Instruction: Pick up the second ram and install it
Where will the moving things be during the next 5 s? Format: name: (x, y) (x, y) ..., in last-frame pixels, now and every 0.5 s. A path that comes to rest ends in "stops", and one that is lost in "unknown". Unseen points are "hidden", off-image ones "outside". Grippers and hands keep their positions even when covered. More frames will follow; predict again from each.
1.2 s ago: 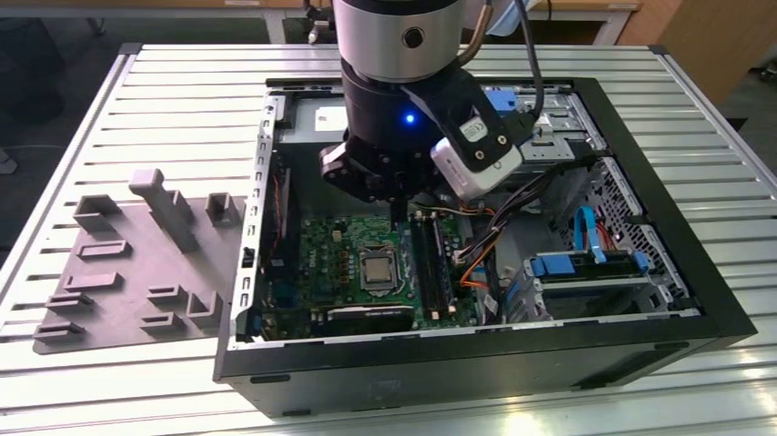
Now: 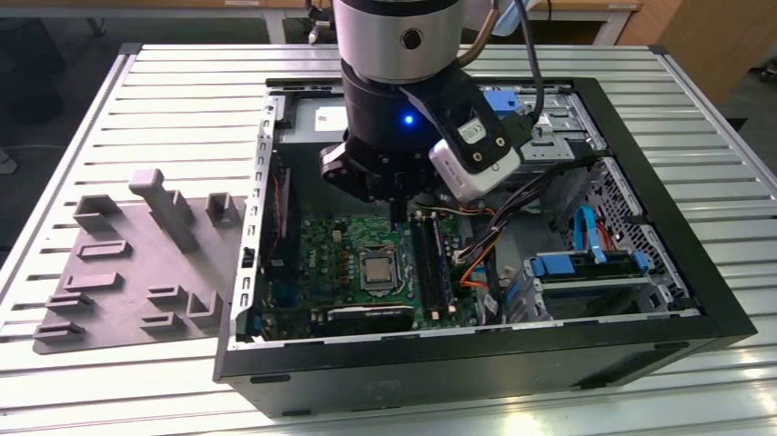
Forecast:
blue RAM stick: (399, 219) (399, 221) (401, 222) (405, 222) (408, 222) (412, 223) stops

